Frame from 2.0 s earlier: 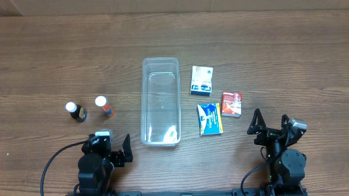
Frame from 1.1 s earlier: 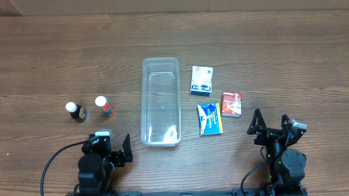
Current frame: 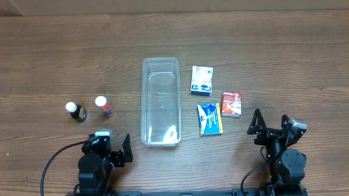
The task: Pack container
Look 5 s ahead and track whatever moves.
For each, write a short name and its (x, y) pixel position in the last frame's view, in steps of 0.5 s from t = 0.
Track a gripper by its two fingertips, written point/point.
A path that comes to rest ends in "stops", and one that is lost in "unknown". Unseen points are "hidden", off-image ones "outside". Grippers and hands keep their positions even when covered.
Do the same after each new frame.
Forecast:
white Hansaplast box: (202, 81) (202, 81) (202, 81) (202, 81) (202, 81) (202, 81) (202, 81) (190, 81) (160, 82) stops
robot's right gripper: (256, 112)/(283, 117) (256, 112)/(283, 117) (256, 112)/(283, 117) (256, 112)/(283, 117) (240, 109)/(262, 106) (209, 50)/(236, 51) (195, 75)/(219, 78) (200, 72)/(218, 73) (152, 81)/(170, 80) (191, 75)/(221, 75) (203, 126)/(229, 124)

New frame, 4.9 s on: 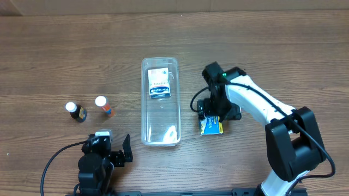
blue and yellow VapoDrops box: (210, 119) (196, 108) (191, 104) (191, 106) (197, 133) (197, 134) (195, 119) (191, 94) (155, 111) (159, 111) (159, 111)
robot's right gripper: (205, 122)/(230, 120) (202, 127)/(224, 124) (175, 90)/(203, 86) (197, 97)/(223, 97) (211, 129)/(238, 124) (187, 144)/(212, 138) (195, 135)/(219, 130) (185, 98)/(205, 95) (146, 111)/(169, 108) (220, 86)/(246, 92) (224, 101)/(243, 106)

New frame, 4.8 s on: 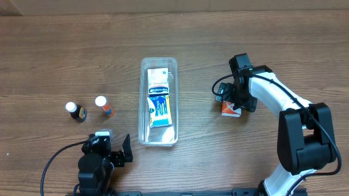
red medicine box: (232, 104) hidden hidden hidden (153, 108) stops
dark bottle with white cap: (77, 112) (77, 112) (77, 112) (77, 112) (77, 112) (77, 112) (77, 112) (77, 112) (77, 112) (71, 104) (71, 89)
robot's left gripper: (101, 137)/(128, 136) (101, 137)/(128, 136) (101, 137)/(128, 136) (101, 137)/(128, 136) (101, 137)/(128, 136) (96, 124)/(124, 123) (52, 88)/(89, 76) (64, 113)/(89, 101) (64, 111)/(86, 107) (69, 111)/(82, 108) (57, 83)/(64, 80)
robot's right gripper: (223, 103)/(246, 108) (194, 71)/(216, 71) (146, 90)/(167, 85) (138, 69)/(162, 61) (157, 80)/(183, 74) (243, 23)/(271, 35) stops

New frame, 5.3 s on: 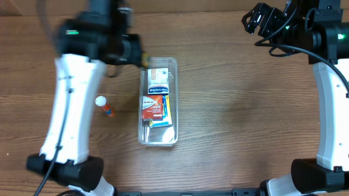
clear plastic container: (158, 101) (160, 101) (164, 101) (171, 99) (164, 100) stops
white Hansaplast box: (158, 82) (161, 81) (165, 81) (172, 80) (163, 82) stops
blue and yellow VapoDrops box: (160, 111) (162, 111) (165, 111) (169, 109) (164, 113) stops
red medicine box: (153, 108) (157, 107) (163, 107) (168, 105) (163, 107) stops
dark bottle with white cap: (139, 58) hidden hidden hidden (177, 88) stops
orange tube with white cap: (105, 106) hidden (105, 106) (105, 106) (105, 106) (105, 106) (105, 106) (106, 100) (120, 61) (173, 66) (178, 70)
robot's left gripper: (134, 56)/(142, 55) (166, 74)/(172, 73) (169, 80)/(180, 78) (180, 80)/(186, 80) (168, 85)/(181, 85) (111, 63)/(135, 56) (93, 115)/(118, 105) (100, 106)/(109, 103) (113, 55)/(121, 53) (168, 65)/(175, 66) (162, 69)/(186, 73)

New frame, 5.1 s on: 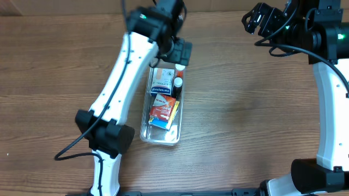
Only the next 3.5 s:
robot's left gripper: (157, 58)/(185, 62) (63, 105)/(108, 108) (86, 114)/(122, 120) (96, 128)/(126, 131) (103, 143)/(130, 145) stops
robot's right gripper: (243, 23)/(270, 36) (243, 23)/(270, 36) (243, 23)/(270, 36) (243, 23)/(270, 36) (246, 25)/(275, 37) (257, 104)/(289, 104) (253, 113)/(279, 116) (253, 113)/(279, 116)

